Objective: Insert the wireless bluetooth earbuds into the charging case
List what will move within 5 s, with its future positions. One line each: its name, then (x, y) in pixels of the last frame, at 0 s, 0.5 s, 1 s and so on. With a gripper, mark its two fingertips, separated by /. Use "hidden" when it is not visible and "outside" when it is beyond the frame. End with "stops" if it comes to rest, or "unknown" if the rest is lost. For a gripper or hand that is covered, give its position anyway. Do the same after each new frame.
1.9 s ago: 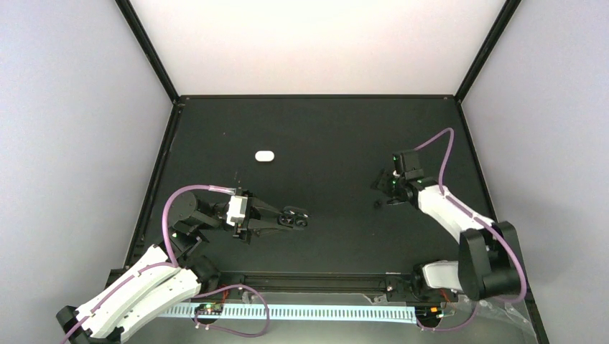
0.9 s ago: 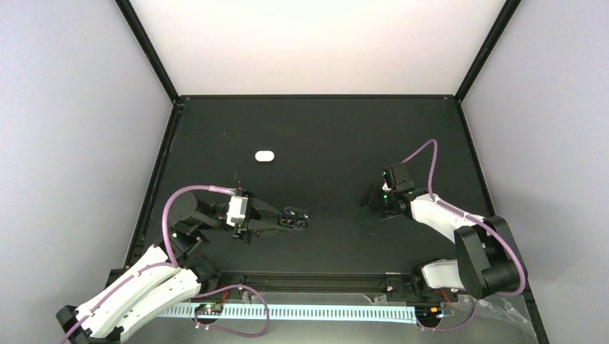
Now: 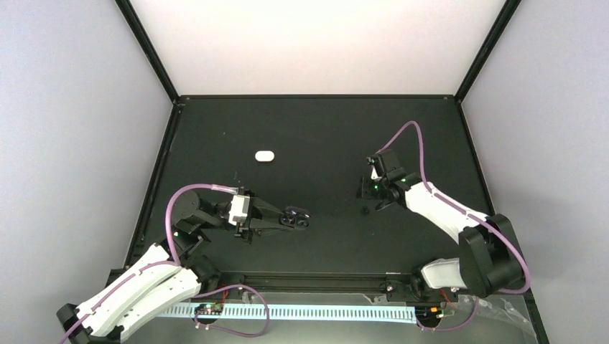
black earbud: (365, 211) (365, 211) (365, 211) (365, 211) (365, 211) (365, 211) (365, 211) (365, 211) (365, 211) (364, 208) (356, 182)
right gripper: (357, 197)/(365, 200) (355, 206)/(364, 212) (357, 208)/(365, 213) (358, 208)/(366, 213) (354, 206)/(364, 212) (354, 206)/(365, 212) (356, 207)/(366, 212) (357, 207)/(368, 212) (359, 207)/(368, 212) (360, 205)/(367, 210) (355, 179)/(358, 185)

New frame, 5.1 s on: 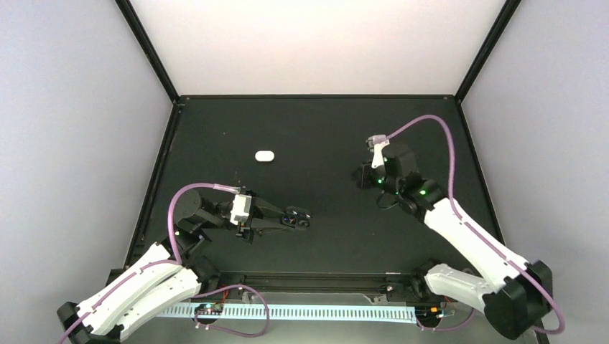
black earbud: (354, 175) (333, 170) (315, 202) (301, 210) (295, 213) (290, 217) stops
right gripper: (353, 172)/(356, 178) (330, 166)/(334, 171) (313, 199)/(315, 204) (300, 207)/(302, 211) (294, 210)/(296, 215) (289, 214)/(291, 218) stops

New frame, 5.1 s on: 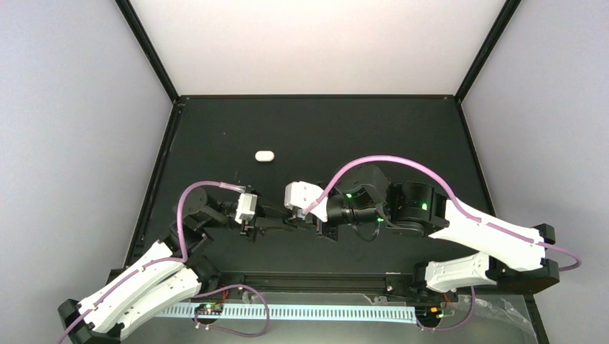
right gripper: (286, 217)/(288, 221) (288, 216)/(290, 220) (294, 214)/(296, 218) (302, 214)/(304, 218) (299, 223)/(301, 227) (298, 222)/(300, 225) (298, 219)/(300, 223) (299, 218)/(300, 221) (299, 215)/(301, 219) (301, 210)/(303, 214) (304, 197)/(305, 200)

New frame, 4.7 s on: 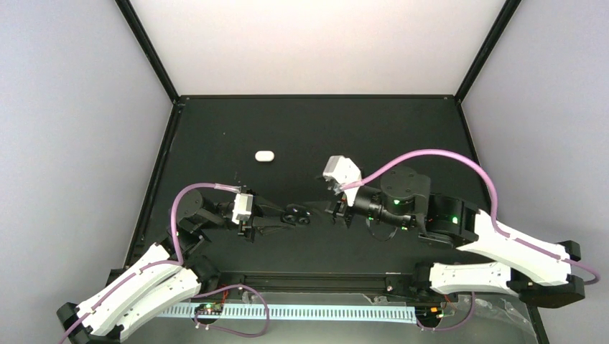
black charging case: (296, 216) (295, 217) (295, 218) (295, 218) (297, 205) (292, 176) (271, 163) (267, 159) (270, 167) (267, 171) (267, 172)
left gripper: (291, 213)/(292, 226) (290, 214)/(291, 227) (290, 214)/(291, 227) (291, 212)/(292, 225) (294, 199)/(295, 212) (290, 172)/(293, 183) (269, 159)/(272, 169) (265, 154)/(268, 165) (268, 162)/(270, 172) (266, 166)/(267, 176) (266, 167)/(267, 177)
right gripper: (305, 202)/(306, 205) (303, 193)/(304, 196) (299, 202)/(300, 205) (303, 200)/(302, 206) (325, 181)/(314, 204) (337, 191)/(319, 208) (347, 199)/(329, 214) (356, 201)/(335, 214) (349, 205)/(330, 218) stops

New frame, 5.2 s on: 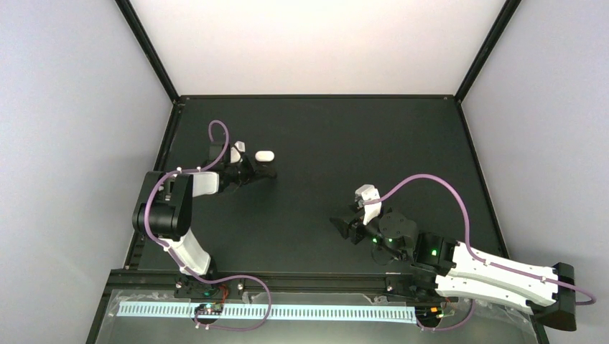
left gripper: (266, 167)/(267, 178) (265, 166)/(265, 177) (264, 167)/(265, 178) (264, 167)/(265, 179) (264, 167)/(265, 179) (264, 167)/(265, 179) (263, 168)/(264, 179) (263, 168)/(263, 180) (260, 168)/(260, 180) stops

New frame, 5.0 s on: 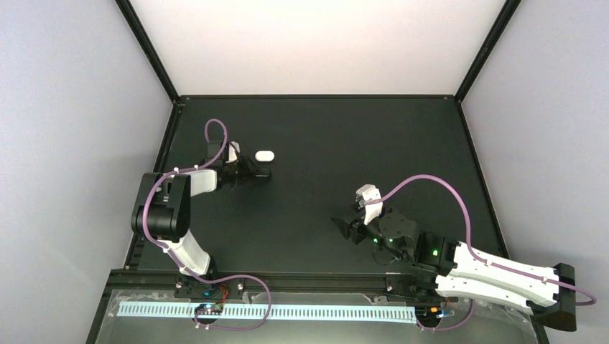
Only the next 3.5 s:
left gripper: (258, 167)/(255, 179) (257, 167)/(254, 179) (256, 167)/(253, 179) (258, 167)/(255, 179) (259, 166)/(256, 178) (261, 156)/(257, 167) (261, 144)/(257, 156) (260, 146)/(258, 165)
right gripper: (349, 205)/(331, 218) (350, 205)/(331, 218) (351, 205)/(331, 218) (350, 205)/(331, 217) (350, 205)/(330, 217) (352, 202)/(330, 215) (344, 175)/(335, 195) (359, 156)/(361, 178)

